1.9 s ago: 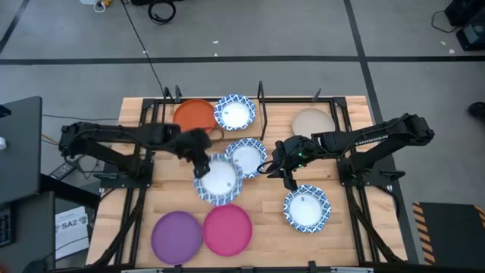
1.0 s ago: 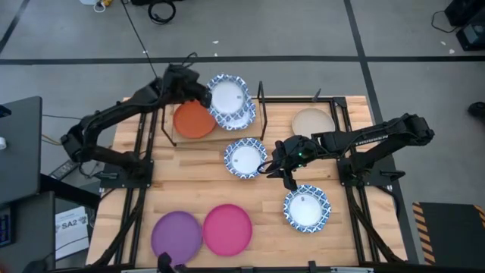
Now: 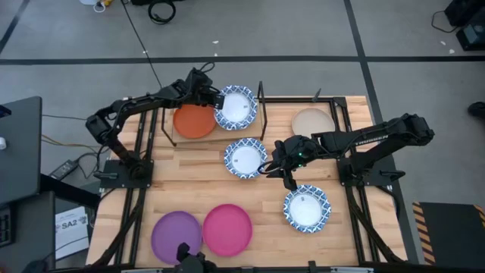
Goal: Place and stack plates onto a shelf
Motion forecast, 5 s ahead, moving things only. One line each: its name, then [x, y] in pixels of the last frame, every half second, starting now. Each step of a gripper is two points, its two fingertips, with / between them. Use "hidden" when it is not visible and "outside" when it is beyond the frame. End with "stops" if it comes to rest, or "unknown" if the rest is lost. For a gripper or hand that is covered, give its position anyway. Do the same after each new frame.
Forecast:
robot's left gripper: [220, 99]/[220, 99] [220, 98]/[221, 98] [218, 100]/[222, 101] [221, 99]/[225, 101] [233, 108]/[236, 112] [243, 132]/[245, 137] [244, 167]/[244, 173] [227, 190]/[228, 196] [218, 197]/[220, 203] [217, 203]/[218, 209] [218, 205]/[219, 211]

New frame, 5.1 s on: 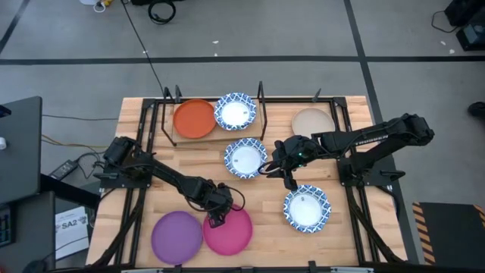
pink plate: [227, 230] [228, 231] [229, 231] [227, 217] [221, 193] [209, 161] [198, 128] [194, 112] [193, 103] [190, 102] [189, 110]
robot's left gripper: [218, 206]/[219, 210] [220, 210]/[220, 210] [223, 207]/[223, 208] [222, 198]/[222, 199] [213, 169]/[213, 170] [200, 131]/[200, 131] [180, 108]/[180, 108] [177, 103]/[178, 103] [175, 90]/[176, 90] [168, 93]/[168, 93] [173, 99]/[173, 99]

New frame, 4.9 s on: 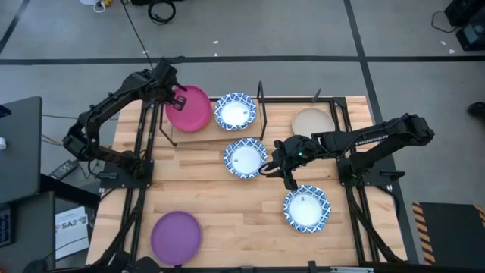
robot's left gripper: [171, 97]/[171, 97] [175, 100]/[175, 101] [174, 100]/[177, 101] [175, 96]/[180, 99] [187, 101]/[191, 105] [206, 132]/[209, 138] [219, 160]/[220, 167] stops
robot's right gripper: [267, 177]/[265, 172] [267, 177]/[265, 172] [267, 177]/[265, 172] [267, 177]/[265, 172] [267, 178]/[265, 172] [264, 178]/[263, 172] [262, 179]/[261, 173] [252, 180]/[251, 174] [259, 177]/[257, 171] stops

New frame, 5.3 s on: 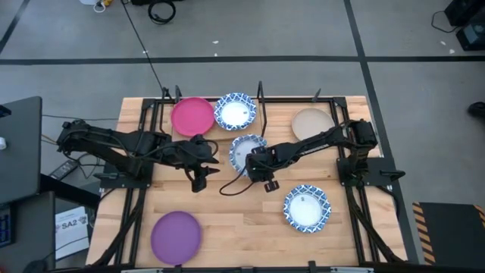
blue patterned paper plate: [249, 155] [246, 153] [246, 159] [242, 158] [240, 148] [237, 131] [238, 107] [239, 90] [231, 91] [232, 97] [233, 100]
robot's left gripper: [219, 163]/[220, 170] [217, 164]/[218, 171] [208, 167]/[209, 174] [204, 171]/[205, 178] [204, 174]/[205, 181] stops
robot's right gripper: [259, 176]/[257, 171] [257, 171]/[257, 170] [258, 173]/[257, 173] [256, 174]/[256, 174] [253, 168]/[253, 167] [250, 148]/[250, 148] [249, 124]/[249, 124] [249, 108]/[249, 108] [242, 108]/[242, 108] [246, 115]/[246, 115] [246, 115]/[245, 114]

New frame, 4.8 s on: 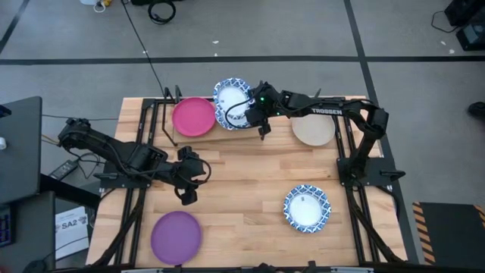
robot's right gripper: [246, 115]/[245, 114] [246, 115]/[245, 114] [246, 115]/[246, 112] [245, 114]/[244, 111] [247, 113]/[246, 109] [246, 112]/[246, 107] [244, 117]/[244, 109] [244, 120]/[243, 112] [238, 138]/[236, 130] [238, 157]/[236, 148] [257, 175]/[255, 165]

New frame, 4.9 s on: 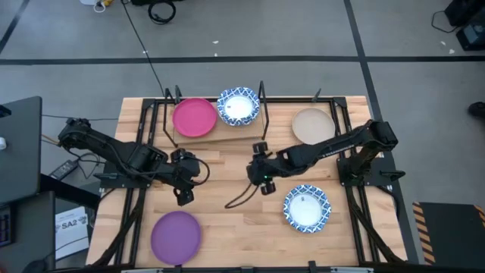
purple plate: [176, 237] [176, 237] [176, 237] [176, 237] [176, 237] [176, 237] [176, 237] [178, 240] [183, 246] [196, 233] [206, 202]
robot's left gripper: [198, 177]/[199, 183] [197, 176]/[198, 183] [197, 176]/[198, 183] [198, 195]/[197, 202] [196, 207]/[194, 213] [195, 213]/[192, 219] [194, 216]/[191, 221] [194, 216]/[192, 221] [191, 221]/[191, 221] [199, 208]/[199, 208] [203, 172]/[203, 173]
robot's right gripper: [252, 173]/[250, 163] [279, 177]/[279, 167] [288, 177]/[291, 168] [287, 177]/[290, 169] [286, 178]/[289, 169] [286, 179]/[288, 171] [286, 180]/[288, 171] [286, 179]/[288, 171] [286, 179]/[288, 171] [284, 180]/[285, 171] [282, 180]/[283, 171]

